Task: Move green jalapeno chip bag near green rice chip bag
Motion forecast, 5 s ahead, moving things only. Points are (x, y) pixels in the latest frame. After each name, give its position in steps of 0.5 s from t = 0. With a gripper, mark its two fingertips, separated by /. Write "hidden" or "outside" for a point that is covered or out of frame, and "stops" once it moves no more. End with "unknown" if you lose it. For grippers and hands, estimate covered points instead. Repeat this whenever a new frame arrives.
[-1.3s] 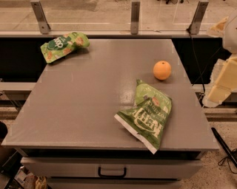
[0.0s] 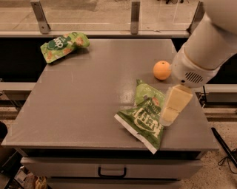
green jalapeno chip bag: (146, 114) (145, 115) (144, 115) (143, 116) (143, 116) (144, 113) (150, 99) (159, 81) (157, 61) (151, 40) (139, 27)
robot gripper with beige fingers: (164, 123)/(171, 69) (152, 125)/(160, 78) (141, 128)/(149, 87) (133, 129)/(140, 98) (132, 128)/(135, 116) (134, 122)/(136, 113) (140, 108)/(141, 99) (149, 90)/(149, 79) (148, 70)/(148, 59) (142, 50)/(142, 39) (130, 36)/(131, 26)

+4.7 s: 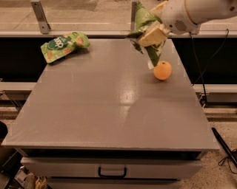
green jalapeno chip bag: (149, 33) (135, 27) (124, 27) (116, 28) (108, 28) (102, 32) (100, 43) (98, 53) (97, 57) stops
robot gripper with beige fingers: (140, 43)/(140, 32) (126, 35)/(127, 26) (116, 31)/(117, 24) (108, 32)/(109, 24) (100, 32)/(101, 25) (94, 34)/(97, 26) (91, 37)/(98, 25) (88, 41)/(100, 25) (87, 42)/(101, 25) (98, 35)/(109, 22) (109, 28)/(117, 18)

